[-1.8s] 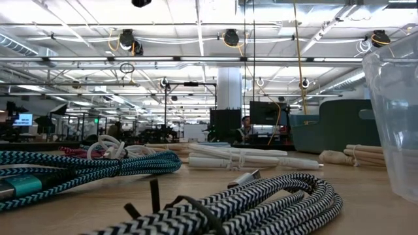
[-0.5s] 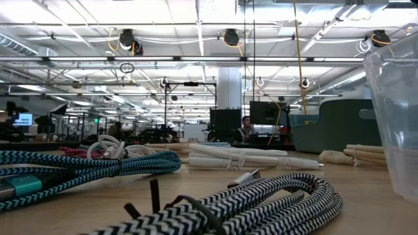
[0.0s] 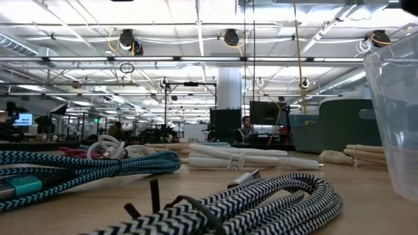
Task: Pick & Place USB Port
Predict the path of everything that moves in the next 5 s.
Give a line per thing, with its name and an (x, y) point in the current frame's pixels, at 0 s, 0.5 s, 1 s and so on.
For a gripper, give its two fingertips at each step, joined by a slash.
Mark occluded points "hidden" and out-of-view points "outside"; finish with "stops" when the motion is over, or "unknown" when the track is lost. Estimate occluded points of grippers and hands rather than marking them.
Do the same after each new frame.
clear plastic container: (396, 116) (397, 116) (402, 116) (403, 110) (403, 93) (405, 83) (405, 95) (402, 118) stops
robot's left gripper: outside outside outside outside outside outside outside outside outside (195, 4)/outside (169, 45)/(174, 36)
robot's right gripper: outside outside outside outside outside outside outside outside outside outside outside/(228, 6)

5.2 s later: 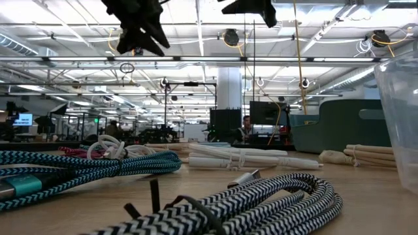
robot's left gripper: (164, 57)/(169, 49) (157, 92)/(163, 87) (158, 98)/(160, 93) (150, 110)/(147, 110) (154, 125)/(148, 126) (187, 96)/(192, 95) (190, 124)/(200, 120) (192, 128)/(202, 127) (176, 132)/(194, 133) (181, 134)/(202, 133) (176, 146)/(198, 146)
robot's right gripper: (224, 1)/(228, 12) (225, 9)/(229, 18) (237, 30)/(241, 37) (237, 31)/(242, 38) (241, 47)/(246, 55) (242, 57)/(248, 64) (242, 55)/(247, 62) (244, 54)/(250, 61) stops

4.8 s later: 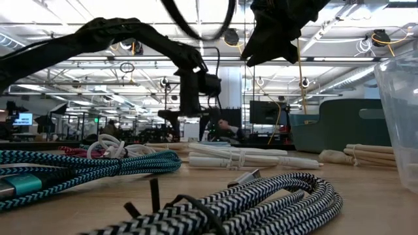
robot's left gripper: (177, 142)/(198, 142) (178, 146)/(199, 146) (180, 146)/(200, 146) (185, 146)/(197, 146) (182, 146)/(196, 146) (182, 146)/(197, 146) (184, 146)/(198, 146) (185, 146)/(199, 146) (185, 146)/(199, 146) (186, 147)/(201, 147) (195, 147)/(203, 146)
robot's right gripper: (245, 51)/(250, 59) (245, 51)/(250, 59) (245, 50)/(250, 58) (245, 48)/(250, 56) (244, 38)/(248, 47) (244, 37)/(248, 46) (244, 38)/(248, 46) (244, 38)/(248, 46) (245, 31)/(249, 40) (243, 26)/(246, 35) (243, 26)/(246, 35)

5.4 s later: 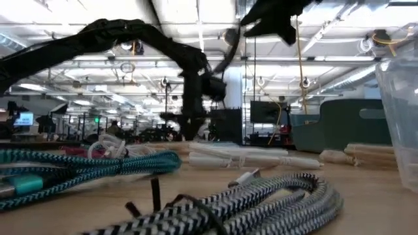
light blue coiled USB cable: (215, 146) (209, 146) (208, 146) (208, 146) (205, 146) (202, 146) (202, 145) (202, 144) (201, 120) (191, 74) (184, 48)
robot's left gripper: (183, 146)/(184, 146) (177, 148)/(186, 149) (175, 141)/(187, 141) (194, 148)/(206, 147) (182, 145)/(197, 145) (188, 130)/(204, 129) (166, 148)/(182, 150) (172, 149)/(181, 150) (181, 136)/(182, 136) (168, 67)/(169, 67) (167, 53)/(168, 53)
robot's right gripper: (243, 23)/(247, 33) (243, 21)/(247, 31) (240, 17)/(243, 27) (239, 17)/(242, 27) (239, 17)/(243, 27) (239, 18)/(243, 28) (239, 18)/(243, 28) (237, 14)/(240, 24) (237, 13)/(240, 24) (233, 1)/(236, 13) outside/(231, 7)

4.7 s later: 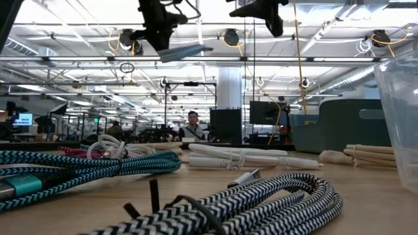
light blue coiled USB cable: (184, 53) (185, 44) (188, 33) (196, 21) (193, 22) (176, 33) (177, 46) (186, 35) (171, 27) (180, 22) (188, 26)
robot's left gripper: (167, 58)/(168, 57) (172, 51)/(173, 50) (177, 40)/(178, 39) (184, 32)/(185, 32) (183, 33)/(184, 32) (154, 42)/(155, 41) (153, 44)/(155, 44) (171, 35)/(172, 35) (164, 30)/(165, 30) (176, 30)/(176, 29) (185, 38)/(186, 38)
robot's right gripper: outside/(234, 11) (227, 4)/(230, 16) (221, 0)/(226, 23) (219, 2)/(224, 24) (214, 6)/(218, 26) outside/(216, 17) outside/(214, 6) (214, 5)/(219, 24) (214, 9)/(220, 31) (213, 4)/(218, 25) (213, 4)/(218, 24)

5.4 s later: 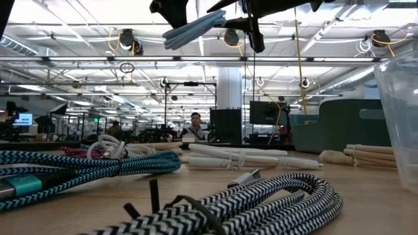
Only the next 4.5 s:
light blue coiled USB cable: (194, 30) (195, 35) hidden hidden hidden (310, 46) (314, 68) (319, 90) (339, 97) (363, 95)
robot's left gripper: (185, 37)/(186, 37) (172, 12)/(177, 9) outside (156, 3)/outside (169, 26)/(176, 15) (170, 29)/(177, 19) (170, 26)/(176, 16) stops
robot's right gripper: (215, 11)/(217, 22) (215, 12)/(216, 17) outside outside outside (322, 41)/(325, 43) (327, 61)/(330, 62) (316, 77)/(319, 78) (317, 81)/(320, 82) (374, 67)/(377, 67)

